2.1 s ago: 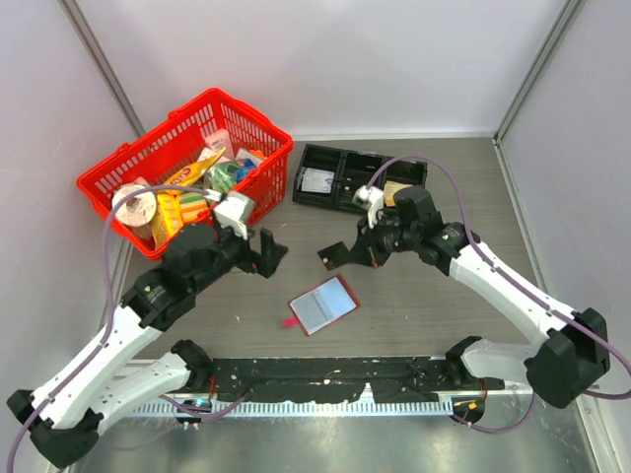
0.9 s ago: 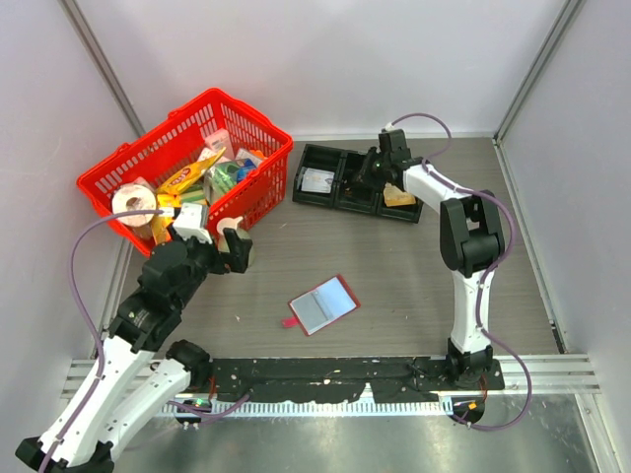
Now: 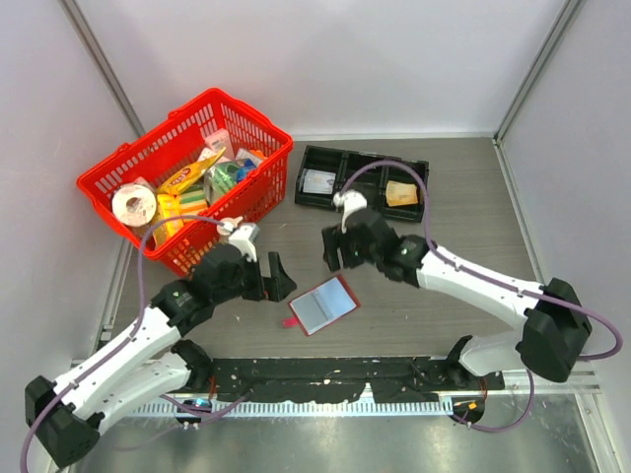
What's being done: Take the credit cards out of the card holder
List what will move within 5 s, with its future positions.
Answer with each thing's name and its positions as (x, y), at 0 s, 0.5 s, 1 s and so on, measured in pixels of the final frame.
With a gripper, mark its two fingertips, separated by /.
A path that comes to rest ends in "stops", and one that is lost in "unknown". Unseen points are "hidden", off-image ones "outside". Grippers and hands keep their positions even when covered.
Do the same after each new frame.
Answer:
red card holder: (323, 305) (323, 305) (323, 305) (323, 305) (323, 305) (322, 305) (322, 303) (321, 301) (317, 301) (314, 300) (311, 299)
robot's left gripper: (267, 282)/(295, 284) (275, 313)/(296, 310) (282, 322)/(294, 319) (290, 323)/(291, 322) (291, 322)/(291, 322) (290, 322)/(290, 322) (289, 322)/(289, 322) (290, 323)/(290, 323) (290, 324)/(290, 324) (286, 326)/(287, 326) (286, 328)/(286, 328)
robot's right gripper: (326, 256)/(350, 246) (308, 316)/(326, 299) (307, 326)/(322, 310) (310, 325)/(322, 312) (324, 311)/(329, 307) (325, 300)/(341, 290) (308, 332)/(326, 311) (312, 323)/(327, 307) (316, 318)/(328, 306) (296, 324)/(314, 304) (296, 317)/(306, 306)

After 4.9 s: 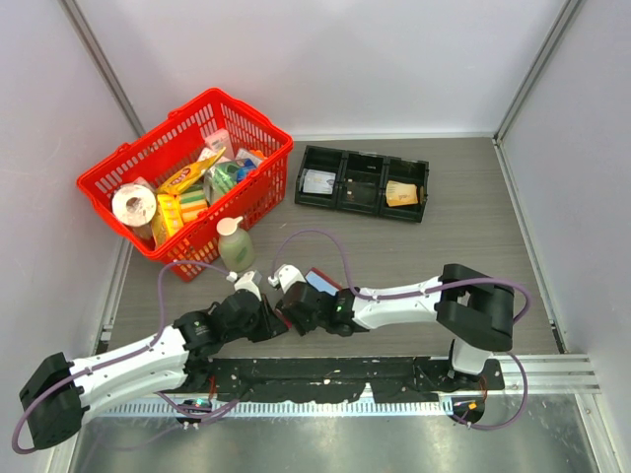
robot's left gripper: (286, 328)/(286, 328) (286, 328)/(286, 328) (285, 333)/(285, 333) (280, 333)/(280, 333) (266, 319)/(274, 319) (277, 295)/(295, 292) (294, 300)/(307, 294) (299, 301)/(311, 294) (302, 301)/(311, 295) (306, 299)/(307, 298) (309, 303)/(312, 302)
robot's right gripper: (295, 318)/(307, 306) (304, 307)/(313, 300) (316, 292)/(331, 283) (313, 304)/(327, 294) (315, 301)/(330, 291) (323, 295)/(331, 291) (322, 295)/(325, 294) (320, 301)/(322, 300) stops

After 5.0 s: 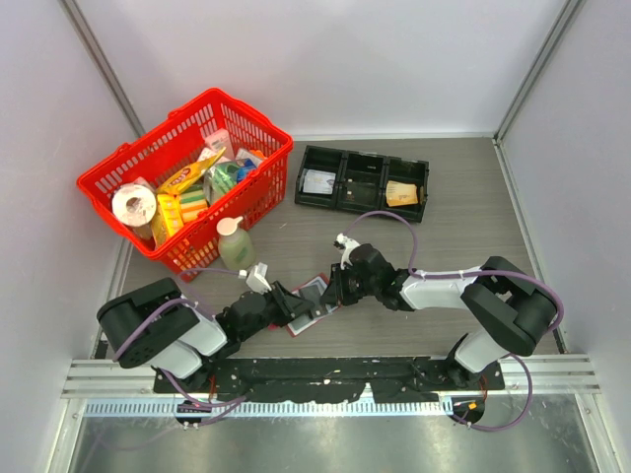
black credit card: (314, 303) (312, 305) (302, 308) (292, 304) (306, 301) (315, 304) (325, 281) (366, 209) (367, 186) (361, 188) (360, 191)
robot's left gripper: (310, 304)/(313, 303) (314, 306)/(314, 306) (301, 312)/(301, 312) (288, 312)/(288, 312) (303, 304)/(303, 304) (314, 309)/(314, 309) (301, 279)/(312, 304) (234, 230)/(271, 245) (224, 226)/(263, 235) (230, 227)/(268, 238) (247, 234)/(282, 246)
robot's right gripper: (321, 301)/(324, 300) (322, 300)/(324, 299) (322, 299)/(324, 298) (329, 297)/(333, 296) (326, 292)/(337, 275) (330, 303)/(330, 288) (331, 288)/(331, 288) (372, 203)/(372, 203) (364, 170)/(364, 170) (361, 172)/(375, 177) (371, 173)/(391, 175)

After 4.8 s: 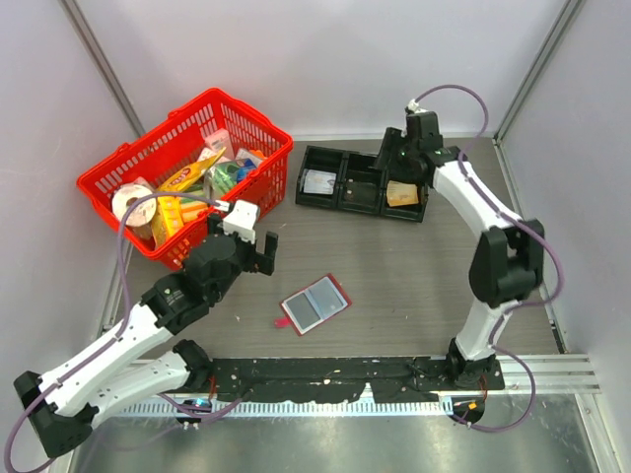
robot's left gripper: (240, 230)/(277, 243) (271, 255)/(304, 263) (279, 304)/(303, 306) (284, 312)/(298, 313) (287, 314)/(298, 315) (289, 314)/(298, 314) (282, 316)/(293, 316) (277, 303)/(292, 299) (286, 299)/(299, 296) (296, 304)/(306, 300) (298, 307)/(306, 301)
robot's right gripper: (373, 165)/(392, 170) (345, 242)/(364, 239) (332, 289)/(350, 285) (325, 297)/(341, 293) (325, 301)/(339, 297) (325, 303)/(334, 301) (309, 309)/(320, 305) (304, 312)/(316, 306) (319, 302)/(322, 301) (326, 299)/(328, 299) (325, 302)/(327, 302)

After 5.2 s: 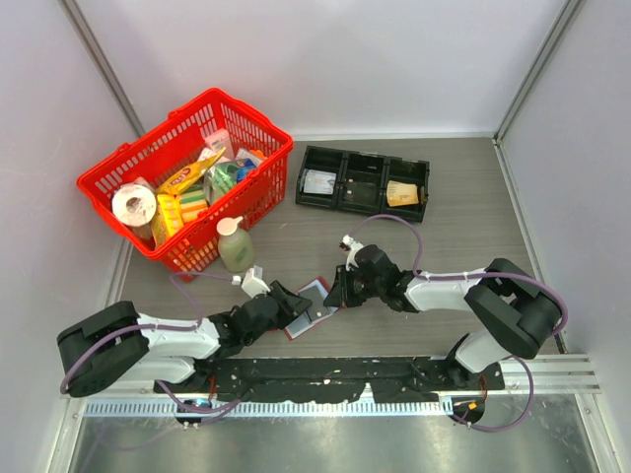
robot's left gripper: (302, 306)/(309, 301) (306, 307)/(312, 301) (312, 304)/(312, 303) (314, 305)/(317, 302) (317, 308)/(318, 308) (319, 313)/(321, 311) (322, 314)/(322, 314) (323, 316)/(323, 316) (323, 316)/(323, 316) (324, 312)/(324, 312) (308, 316)/(308, 316)
robot's right gripper: (324, 304)/(326, 303) (324, 305)/(325, 304) (325, 303)/(326, 303) (328, 302)/(328, 302) (330, 300)/(331, 300) (334, 297)/(334, 297) (335, 297)/(335, 297) (336, 293)/(337, 292) (334, 304)/(335, 304) (335, 302)/(335, 302) (336, 299)/(336, 299)

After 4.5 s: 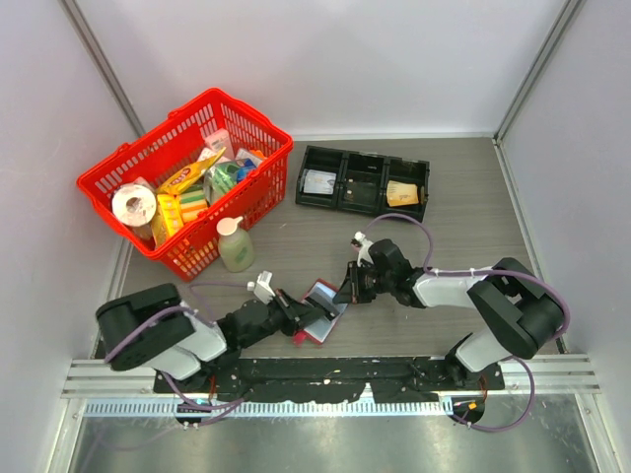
black credit card: (321, 306) (308, 309) (315, 305) (328, 306) (329, 310) (333, 304) (354, 247) (363, 203) (361, 189) stops
robot's left gripper: (324, 311)/(324, 311) (307, 317)/(307, 317) (313, 314)/(313, 314) (321, 315)/(321, 315) (322, 319)/(322, 319) (322, 318)/(322, 319) (254, 241)/(288, 259) (204, 243)/(242, 244) (199, 241)/(238, 240) (230, 247)/(265, 249) (288, 298)/(317, 303)
robot's right gripper: (335, 301)/(335, 301) (336, 299)/(336, 299) (337, 295)/(347, 292) (339, 291)/(347, 273) (346, 309)/(345, 289) (342, 306)/(342, 306) (352, 254)/(352, 254) (373, 196)/(373, 196) (355, 186)/(357, 186) (363, 182)/(381, 186) (336, 255)/(353, 251)

